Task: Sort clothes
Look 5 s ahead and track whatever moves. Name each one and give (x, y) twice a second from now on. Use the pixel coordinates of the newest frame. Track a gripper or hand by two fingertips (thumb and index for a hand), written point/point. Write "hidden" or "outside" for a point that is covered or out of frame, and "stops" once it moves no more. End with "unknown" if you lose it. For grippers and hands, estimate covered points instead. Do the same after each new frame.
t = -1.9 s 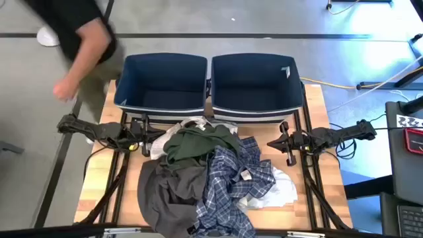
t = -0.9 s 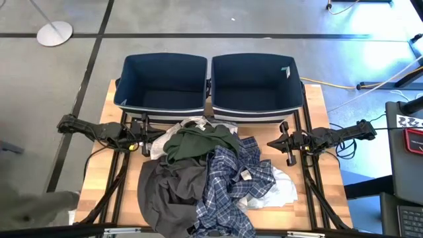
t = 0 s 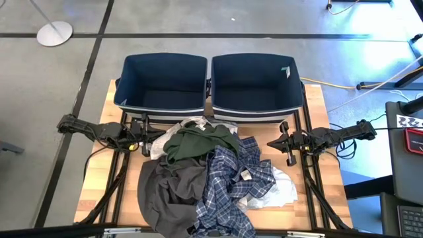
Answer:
robot's left gripper: (166, 132)/(166, 132) (166, 132)/(166, 132) (166, 132)/(166, 132) (166, 132)/(166, 132) (166, 132)/(166, 132) (165, 130)/(165, 130) (163, 128)/(163, 128) (162, 130)/(162, 130) (173, 135)/(173, 135) (188, 148)/(188, 148) (193, 131)/(194, 142)

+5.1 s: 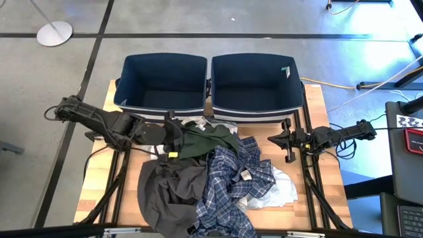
green garment: (200, 145) (200, 145) (200, 145) (202, 144) (207, 134) (211, 124) (206, 93) (180, 65) (172, 74) (172, 91) (171, 98)
robot's left gripper: (193, 129)/(194, 142) (181, 131)/(186, 144) (183, 137)/(189, 148) (194, 146)/(196, 153) (196, 136)/(197, 137) (206, 118)/(206, 119) (194, 80)/(195, 82) (161, 45)/(163, 47) (160, 57)/(161, 59) (167, 76)/(168, 77) (168, 85)/(171, 88)
robot's right gripper: (268, 139)/(268, 139) (269, 136)/(269, 136) (272, 132)/(272, 132) (273, 130)/(273, 130) (276, 127)/(276, 127) stops

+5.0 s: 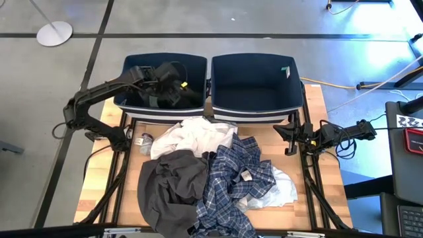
robot's left gripper: (168, 85)/(171, 88) (170, 83)/(176, 88) (182, 85)/(186, 92) (191, 124)/(192, 134) (195, 161)/(194, 172) (187, 176)/(187, 187) (181, 187)/(180, 197) (183, 184)/(184, 194) (174, 197)/(174, 207) (176, 196)/(176, 207) (179, 193)/(179, 201)

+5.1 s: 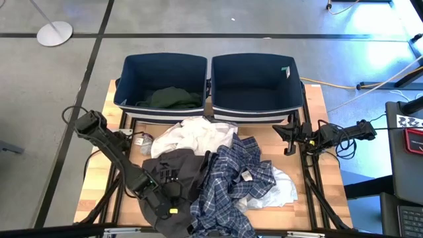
dark gray garment: (172, 190) (173, 188) (174, 184) (174, 181) (174, 184) (174, 185) (174, 186) (175, 186) (181, 166) (184, 138) (178, 83)
robot's left gripper: (179, 192)/(179, 198) (179, 185)/(179, 185) (181, 159)/(181, 160) (187, 156)/(187, 157) (190, 155)/(190, 164) (188, 154)/(188, 166) (190, 164)/(190, 173) (189, 171)/(189, 171) (187, 155)/(187, 155) (180, 113)/(180, 114) (153, 51)/(154, 52)

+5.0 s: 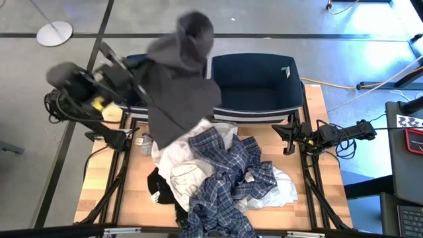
dark gray garment: (178, 83) (147, 52) (159, 65) (168, 77) (171, 80) (173, 80) stops
human hand: outside (34, 212)/(42, 214) (67, 122)/(71, 130) (95, 49)/(97, 57) (124, 12)/(124, 22) outside outside outside outside outside outside
robot's left gripper: (153, 51)/(154, 52) (126, 12)/(127, 13) (150, 16)/(150, 16) (167, 48)/(168, 49) (176, 70)/(177, 71) (173, 68)/(178, 73) (170, 69)/(175, 75) (164, 85)/(170, 91) (163, 94)/(169, 98) (167, 74)/(173, 80) (182, 117)/(185, 126)

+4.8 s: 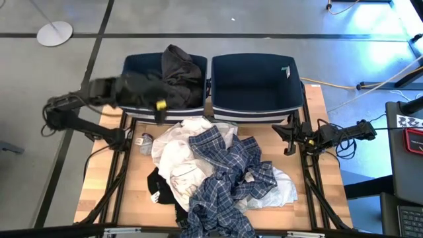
blue plaid shirt: (226, 182) (226, 182) (226, 182) (226, 182) (226, 183) (224, 181) (214, 177) stops
robot's left gripper: (176, 95)/(179, 103) (192, 145)/(193, 155) (212, 168)/(211, 179) (223, 179)/(222, 189) (221, 178)/(221, 179) (220, 159)/(220, 159) (201, 134)/(201, 134) (202, 169)/(202, 169) (207, 166)/(207, 170) (196, 150)/(197, 162) (190, 157)/(191, 169)

